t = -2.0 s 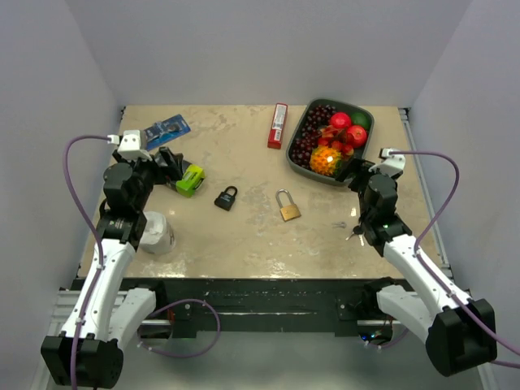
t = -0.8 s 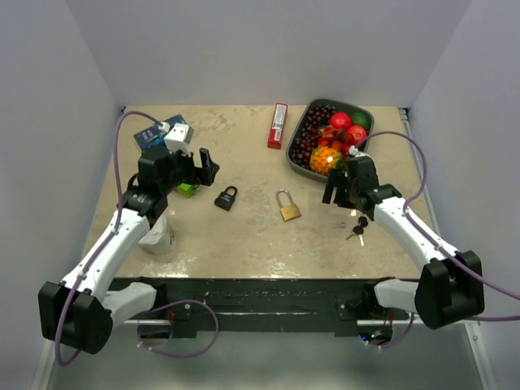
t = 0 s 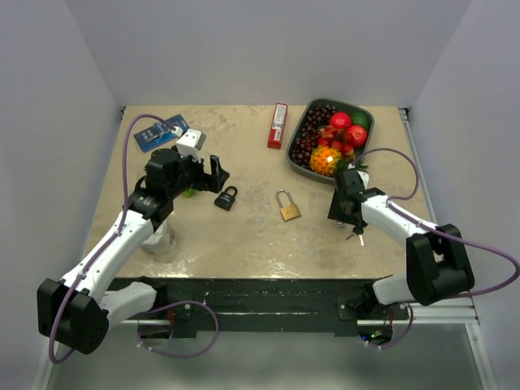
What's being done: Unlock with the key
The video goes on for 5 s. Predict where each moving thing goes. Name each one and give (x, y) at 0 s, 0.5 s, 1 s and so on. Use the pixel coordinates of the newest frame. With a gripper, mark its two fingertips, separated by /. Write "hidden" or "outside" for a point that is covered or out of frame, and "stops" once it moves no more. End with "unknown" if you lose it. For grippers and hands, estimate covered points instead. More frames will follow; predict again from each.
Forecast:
small silver keys: (340, 225) (340, 225) (334, 220) (301, 200) (260, 184) (250, 183) (249, 182) (250, 184) (253, 197) (254, 213) (254, 215)
robot's left gripper: (203, 166)/(228, 174) (204, 166)/(229, 174) (205, 166)/(229, 174) (219, 168)/(239, 182) (234, 173)/(247, 194) (240, 173)/(250, 190) (249, 180)/(253, 188) (252, 188)/(252, 188) (253, 202)/(253, 202) (256, 216)/(256, 216) (257, 217)/(257, 217)
robot's right gripper: (334, 218)/(347, 221) (339, 223)/(343, 224) (340, 221)/(340, 221) (303, 195)/(303, 195) (259, 176)/(259, 176) (251, 175)/(251, 175) (250, 176)/(250, 176) (251, 176)/(251, 176) (256, 192)/(267, 184) (255, 212)/(262, 202) (253, 213)/(256, 209)

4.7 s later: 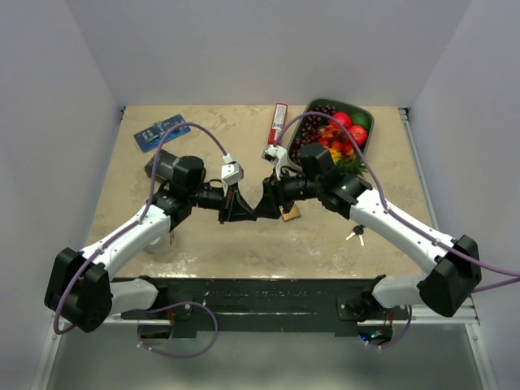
small silver keys: (254, 215) (254, 215) (256, 207) (258, 196) (254, 198) (256, 207) (257, 206) (258, 208) (258, 210) (259, 214) (258, 219)
robot's left gripper: (257, 217)/(257, 217) (257, 217)/(257, 217) (256, 212)/(258, 223) (247, 186)/(256, 208) (249, 193)/(254, 210) (255, 203)/(254, 215) (255, 210)/(254, 214) (255, 211)/(255, 211) (255, 213)/(255, 213) (254, 219)/(254, 219) (254, 222)/(254, 222)
robot's right gripper: (253, 214)/(259, 206) (254, 213)/(255, 210) (254, 212)/(254, 212) (261, 193)/(261, 193) (256, 195)/(256, 195) (259, 202)/(259, 202) (259, 202)/(259, 202) (260, 204)/(260, 204) (260, 207)/(260, 205) (261, 211)/(264, 202) (259, 214)/(261, 209)

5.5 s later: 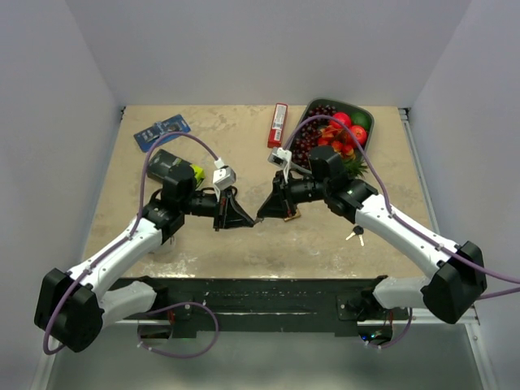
small silver keys: (258, 220) (257, 215) (256, 211) (255, 206) (256, 203) (257, 203) (257, 203) (257, 204) (258, 207) (260, 208) (258, 216)
robot's left gripper: (254, 223)/(254, 223) (254, 224)/(254, 224) (254, 210)/(256, 222) (245, 198)/(254, 212) (249, 202)/(252, 208) (249, 203)/(252, 207) (249, 203)/(252, 207) (248, 199)/(254, 206) (252, 202)/(255, 208) (254, 207)/(254, 207) (252, 211)/(252, 211)
robot's right gripper: (258, 215)/(258, 213) (257, 215)/(257, 215) (257, 213)/(257, 213) (259, 201)/(259, 201) (258, 196)/(258, 196) (259, 196)/(259, 196) (259, 196)/(259, 196) (259, 196)/(259, 196) (258, 197)/(258, 197) (259, 197)/(259, 197) (261, 210)/(266, 201)

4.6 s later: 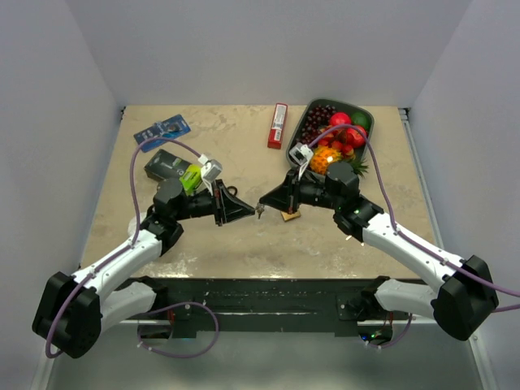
small silver keys: (260, 209) (257, 219) (255, 232) (254, 234) (254, 235) (272, 204) (305, 176) (328, 165) (333, 165) stops
robot's left gripper: (254, 209)/(254, 209) (250, 220)/(250, 220) (249, 231)/(249, 231) (249, 233)/(249, 233) (249, 230)/(249, 232) (238, 192)/(255, 208) (255, 213)/(276, 213) (274, 218)/(298, 213) (283, 213)/(306, 209) (280, 207)/(300, 208) (281, 207)/(302, 212)
robot's right gripper: (260, 200)/(260, 200) (261, 216)/(265, 206) (257, 228)/(259, 222) (255, 232)/(256, 228) (255, 232)/(255, 232) (276, 204)/(276, 204) (315, 168)/(315, 168) (329, 165)/(329, 165) (337, 168)/(337, 168) stops

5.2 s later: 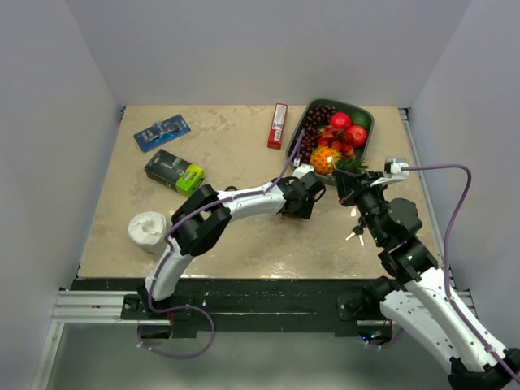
small silver keys: (334, 166) (334, 166) (331, 170) (308, 196) (290, 214) (286, 214) (285, 214) stops
brass padlock: (288, 206) hidden hidden (280, 194) stops
robot's left gripper: (281, 207)/(301, 213) (285, 208)/(301, 213) (281, 208)/(297, 212) (271, 202)/(286, 201) (273, 201)/(286, 196) stops
robot's right gripper: (335, 170)/(335, 170) (334, 170)/(334, 170) (334, 172)/(334, 172) (314, 191)/(314, 191) (291, 217)/(291, 217) (288, 216)/(288, 216) stops

